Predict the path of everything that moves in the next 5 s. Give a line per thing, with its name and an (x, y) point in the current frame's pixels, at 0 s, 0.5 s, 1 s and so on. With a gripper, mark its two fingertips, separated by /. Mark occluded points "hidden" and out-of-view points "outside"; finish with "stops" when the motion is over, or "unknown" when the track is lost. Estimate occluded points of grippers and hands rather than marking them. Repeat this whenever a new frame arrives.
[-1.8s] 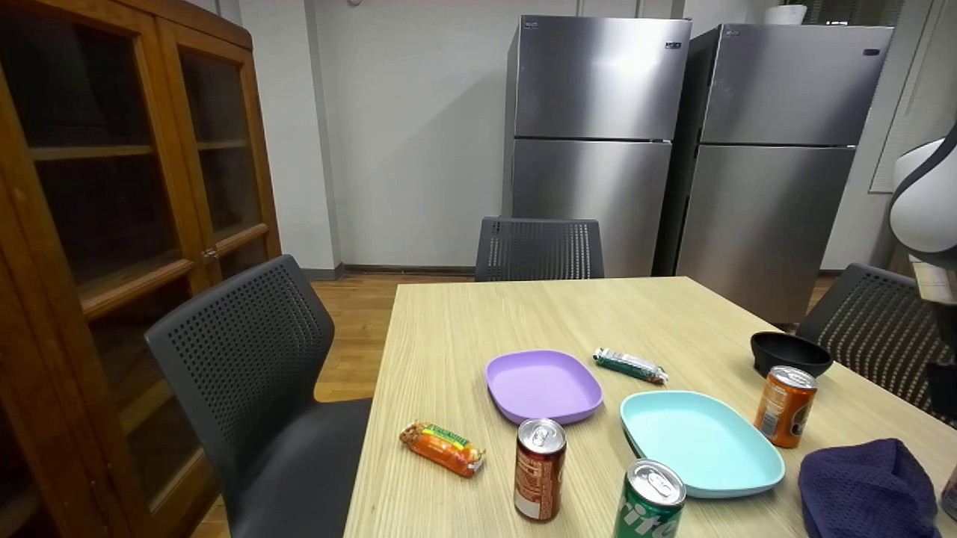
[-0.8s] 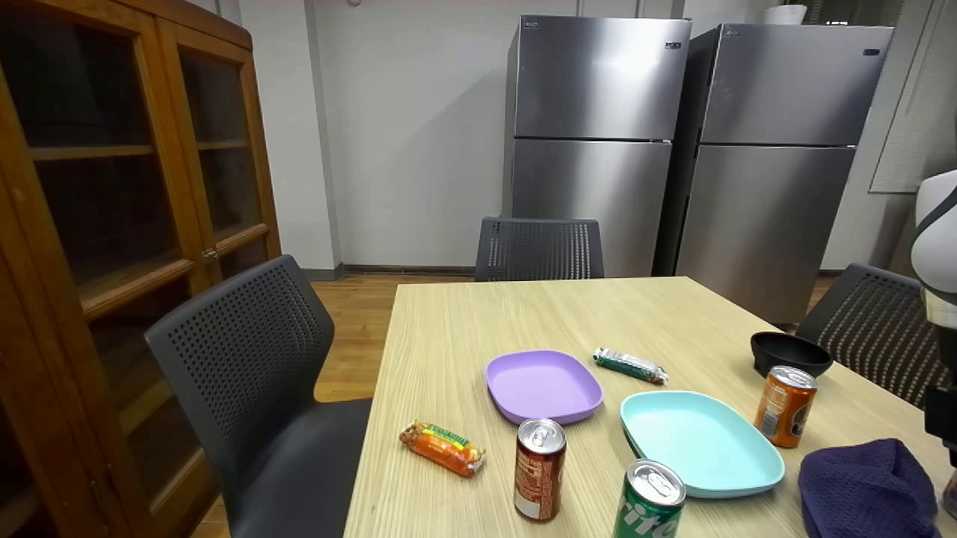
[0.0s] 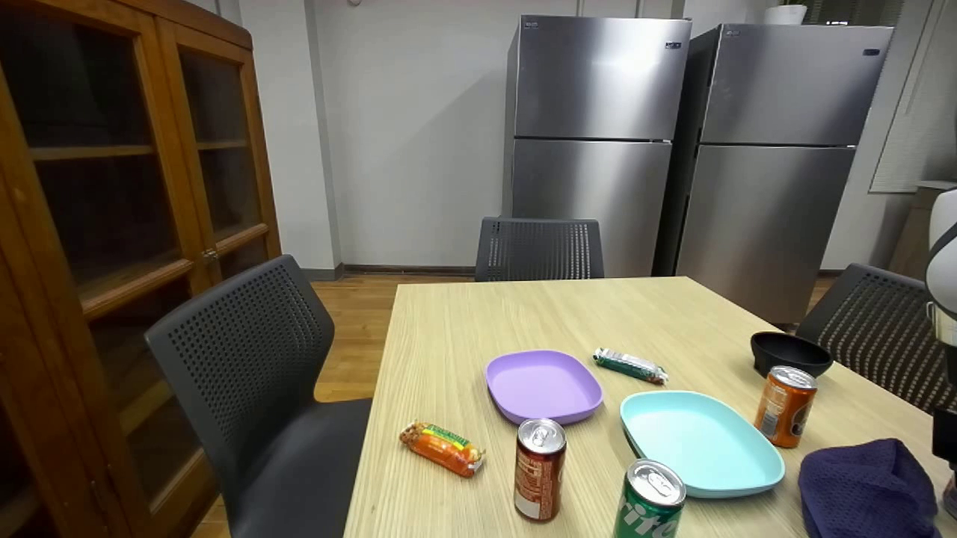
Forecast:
silver soda can: (956, 483) (956, 483) (956, 482) (956, 474) (956, 451) (941, 435) (872, 420) (808, 415) (768, 409) (746, 412) (742, 422)
gripper: outside outside outside outside outside outside (879, 405)/(868, 434) (812, 399)/(801, 427) (777, 398)/(765, 423) (750, 398)/(738, 422) (754, 412)/(742, 437)

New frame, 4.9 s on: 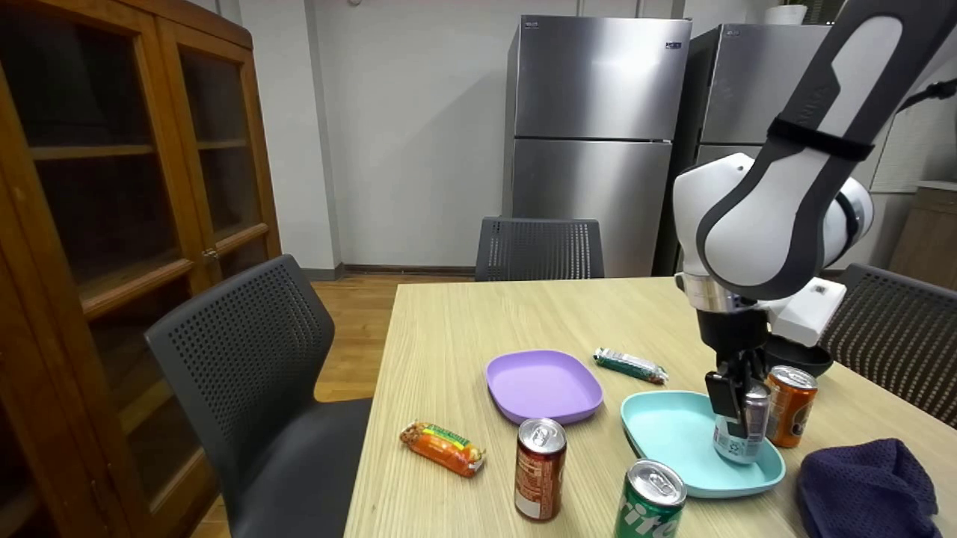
gripper: (752, 409)/(740, 434) (753, 412)/(742, 437) (751, 413)/(742, 439) (757, 418)/(747, 449) (764, 401)/(754, 442) (776, 367)/(764, 407) (807, 354)/(780, 382) (834, 343)/(796, 359) stops

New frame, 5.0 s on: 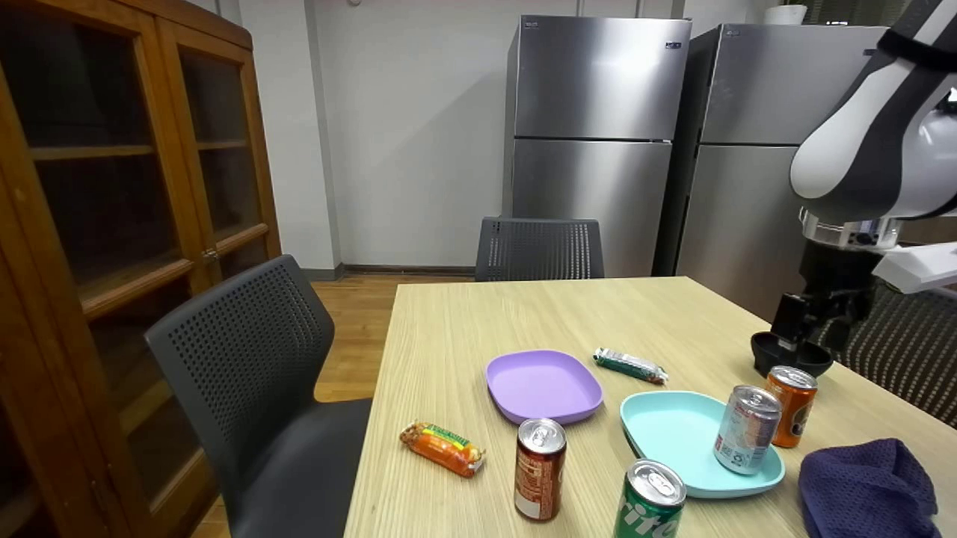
orange soda can: (785, 407) (785, 407) (785, 407) (785, 407) (785, 407) (782, 403) (767, 388) (753, 372) (731, 363) (689, 372) (681, 386)
gripper: (830, 348)/(791, 364) (814, 359)/(777, 376) (809, 369)/(771, 385) (807, 380)/(770, 397) (809, 385)/(771, 402) (807, 385)/(773, 400) (800, 389)/(775, 400) (789, 364)/(766, 376) (736, 342)/(717, 355) (697, 351)/(680, 366) (689, 367)/(674, 383)

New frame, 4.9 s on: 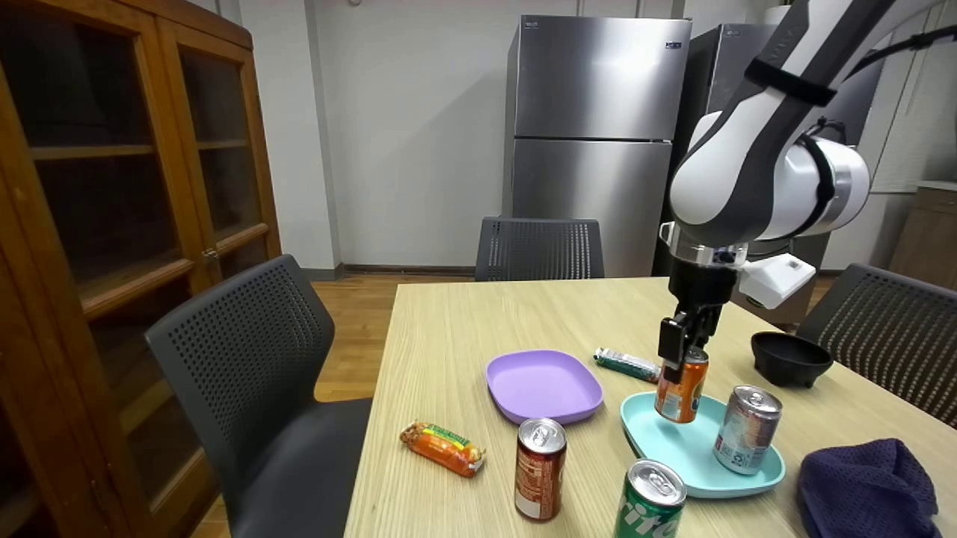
gripper: (689, 364)/(673, 380) (690, 371)/(676, 388) (693, 367)/(673, 391) (695, 359)/(675, 383) (702, 340)/(683, 365) (707, 337)/(691, 365) (707, 338)/(691, 366) (709, 339)/(688, 365) (683, 342)/(652, 362) (653, 351)/(615, 370) (621, 365)/(580, 383)

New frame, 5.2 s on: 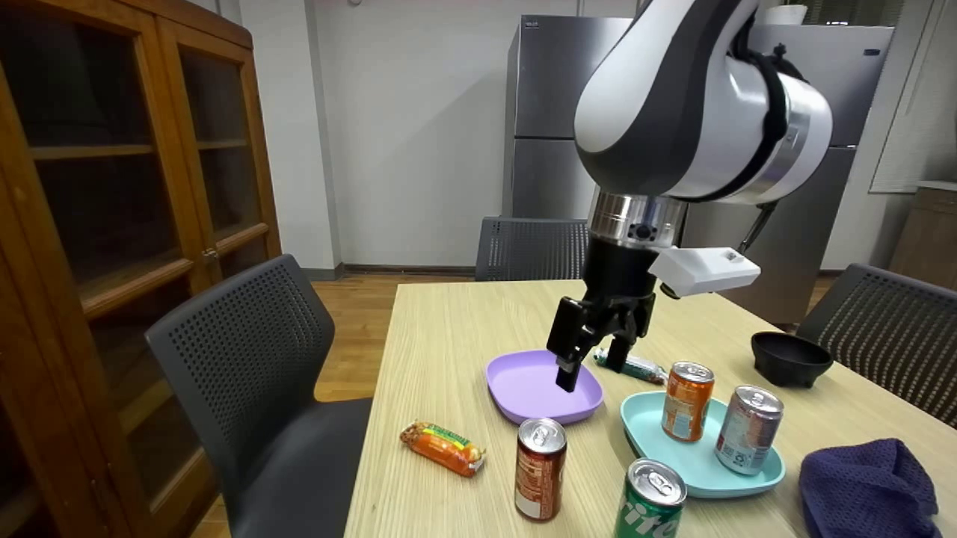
gripper: (610, 368)/(568, 388) (586, 380)/(541, 404) (569, 398)/(521, 427) (560, 418)/(512, 447) (562, 429)/(514, 459) (563, 431)/(516, 461) (567, 437)/(519, 468) (567, 438)/(519, 469) (565, 444)/(516, 477) (563, 451)/(520, 483) (558, 460)/(527, 485)

